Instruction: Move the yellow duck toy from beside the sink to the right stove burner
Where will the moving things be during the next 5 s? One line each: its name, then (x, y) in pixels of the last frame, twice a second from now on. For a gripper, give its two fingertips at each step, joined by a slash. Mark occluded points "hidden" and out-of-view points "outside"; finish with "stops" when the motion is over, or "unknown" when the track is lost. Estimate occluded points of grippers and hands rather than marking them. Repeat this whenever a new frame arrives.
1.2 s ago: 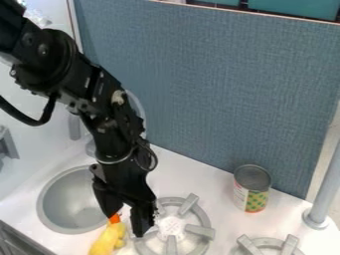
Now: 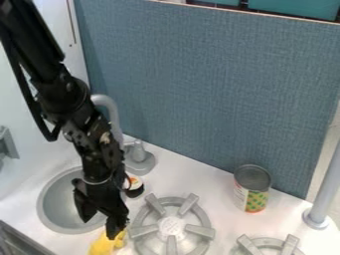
yellow duck toy: (108, 238) (130, 228) (152, 218) (174, 208) (260, 245) hidden hidden hidden hidden hidden (278, 253)
black robot gripper: (86, 221)/(111, 238) (109, 222)/(130, 237) (133, 224)/(149, 236) (157, 225)/(168, 235) outside outside outside outside outside outside (181, 215)/(223, 234)

